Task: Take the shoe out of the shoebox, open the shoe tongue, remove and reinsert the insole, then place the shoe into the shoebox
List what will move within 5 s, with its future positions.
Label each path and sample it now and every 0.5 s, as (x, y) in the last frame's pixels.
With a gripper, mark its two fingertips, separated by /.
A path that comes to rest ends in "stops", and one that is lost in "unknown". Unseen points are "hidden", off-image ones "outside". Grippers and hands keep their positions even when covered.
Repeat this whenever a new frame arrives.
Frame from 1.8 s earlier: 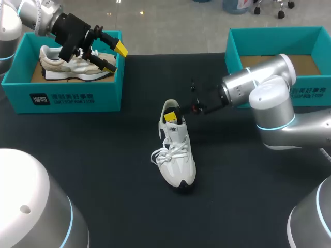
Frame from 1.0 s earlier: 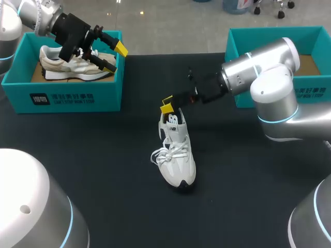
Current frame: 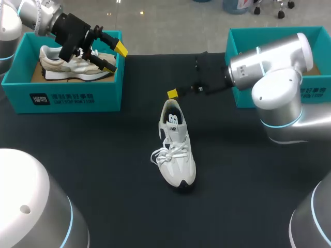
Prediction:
right gripper: (169, 96)/(169, 95) (168, 97)/(169, 96) (168, 99)/(168, 98) (169, 103)/(170, 103) (172, 106)/(174, 106) (175, 111)/(177, 110) (176, 117)/(178, 117) (177, 126)/(179, 126) (177, 131)/(179, 131) (176, 135)/(178, 135) (175, 135)/(177, 135)

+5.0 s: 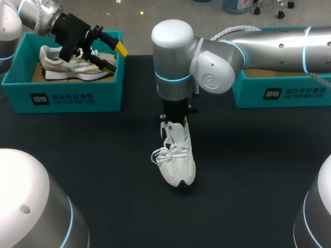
right gripper: (175, 135)/(177, 135) (176, 129)/(178, 129) (175, 128)/(177, 128) (175, 127)/(177, 127) (173, 129)/(175, 129) (175, 124)/(177, 124) (176, 122)/(178, 122) (172, 123)/(177, 123) (165, 124)/(184, 123) (160, 126)/(190, 123) (160, 126)/(191, 123)

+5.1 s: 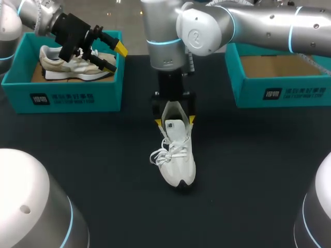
right gripper: (160, 126)/(191, 123) (161, 127)/(192, 125) (161, 122)/(192, 120) (160, 126)/(193, 123) (163, 137)/(192, 134) (171, 141)/(188, 140) (178, 140)/(181, 139) (177, 135)/(179, 135) (179, 130)/(182, 130) (174, 130)/(177, 130) (174, 129)/(176, 129)

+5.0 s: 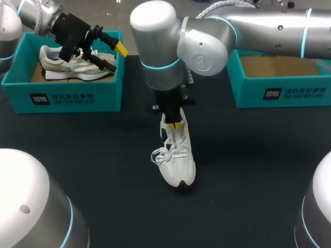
white sneaker: (176, 146) (176, 146) (176, 146) (176, 146) (176, 146) (176, 146) (177, 146) (177, 146) (180, 139) (181, 123) (186, 103)
right gripper: (174, 129)/(176, 129) (174, 119)/(177, 119) (174, 117)/(176, 115) (170, 114)/(170, 106) (166, 111)/(165, 97) (171, 116)/(169, 100) (173, 117)/(170, 104) (172, 115)/(171, 108) (173, 108)/(172, 105) (173, 94)/(173, 90) (178, 75)/(177, 72)

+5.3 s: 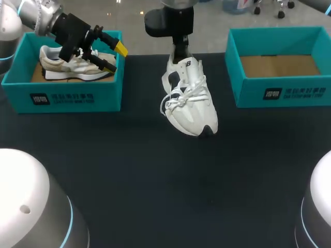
white sneaker: (189, 94) (211, 85) (238, 76) (261, 69) (283, 63) (304, 58) (312, 58) (329, 52) (321, 51) (307, 50) (299, 43)
right gripper: (180, 65)/(180, 61) (198, 57)/(197, 54) (225, 50)/(225, 46) (248, 44)/(247, 41) (270, 39)/(270, 36) (292, 35)/(292, 32) (302, 35)/(303, 32) (328, 30)/(329, 27) (330, 27)/(330, 25) (330, 31)/(330, 30) (330, 30)/(330, 30)

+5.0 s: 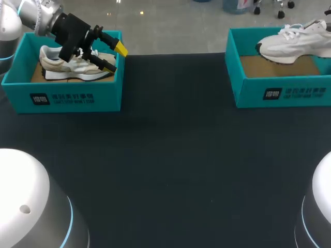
white sneaker: (299, 43) (300, 35) (299, 35) (297, 39) (295, 45) (294, 54) (292, 64) (292, 71) (291, 75) stops
right gripper: (330, 30)/(330, 30) (330, 27)/(330, 27) (330, 27)/(330, 27) (330, 31)/(330, 31) (330, 36)/(330, 36) (330, 45)/(330, 45) (328, 56)/(330, 56) (325, 66)/(327, 66) (323, 72)/(325, 72) (321, 74)/(328, 73) (320, 70)/(330, 68)

